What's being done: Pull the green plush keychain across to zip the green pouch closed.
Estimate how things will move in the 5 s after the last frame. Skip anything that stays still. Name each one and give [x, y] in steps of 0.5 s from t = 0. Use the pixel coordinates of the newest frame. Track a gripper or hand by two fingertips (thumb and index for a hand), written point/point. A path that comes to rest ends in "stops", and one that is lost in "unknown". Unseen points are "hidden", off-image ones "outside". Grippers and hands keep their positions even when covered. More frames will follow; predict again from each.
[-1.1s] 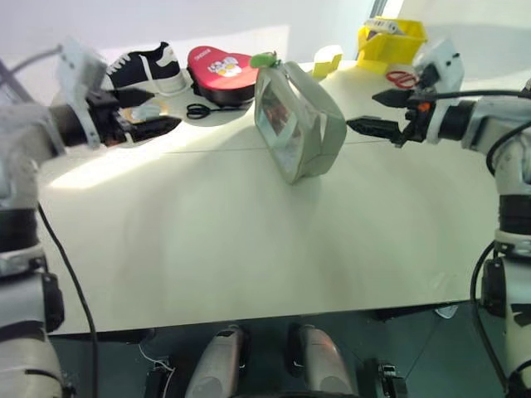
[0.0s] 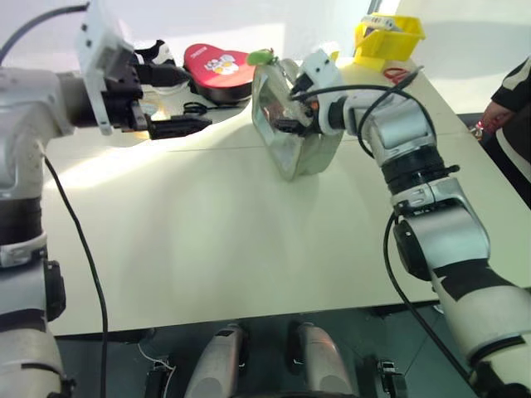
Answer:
green zippered pouch: [297, 120] [284, 124] [271, 146] [257, 169] [258, 170] [256, 168] [254, 168] [254, 168] [254, 168] [255, 170] [256, 172]
green plush keychain: [261, 57] [238, 71] [211, 106] [185, 142] [186, 143] [190, 126] [235, 138] [221, 122] [220, 123] [219, 127] [219, 131]
left gripper: [212, 122]/[192, 76] [206, 126]/[183, 83] [185, 137]/[161, 100] [164, 148]/[139, 117] [185, 158]/[162, 130] [188, 127]/[184, 122] [230, 151]/[226, 144] [199, 157]/[182, 125] [203, 167]/[193, 153] [202, 168]/[195, 160] [203, 170]/[197, 164]
right gripper: [272, 124]/[290, 96] [281, 118]/[287, 104] [297, 138]/[302, 113] [313, 158]/[317, 121] [305, 158]/[310, 147] [302, 157]/[308, 148] [297, 159]/[302, 150] [297, 158]/[303, 149] [297, 158]/[303, 149] [268, 139]/[280, 127] [241, 118]/[256, 105]
human hand: [479, 129]/[481, 137] [473, 126]/[476, 135] outside outside [449, 114]/[454, 121] outside outside [520, 147]/[523, 155] [479, 129]/[483, 138] outside outside

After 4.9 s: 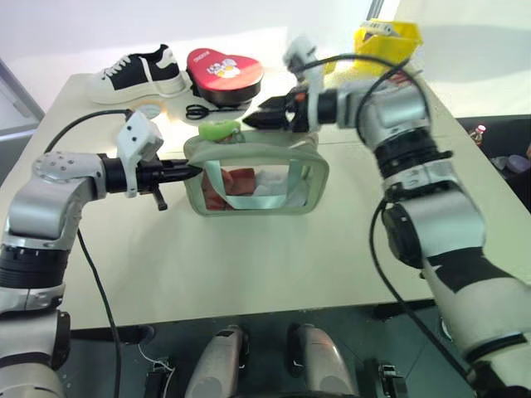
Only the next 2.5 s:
green plush keychain: [219, 131] [219, 131] [219, 131] [218, 131] [296, 93] hidden
right gripper: [241, 120]/[258, 106] [238, 106]/[245, 100] [227, 105]/[232, 100] [211, 137]/[218, 127] [290, 99]/[295, 90] [312, 166]/[314, 157]
human hand: outside [483, 134]/[490, 143] [482, 137]/[487, 147] [491, 146]/[497, 155] [495, 144]/[500, 153] [501, 143]/[507, 153]

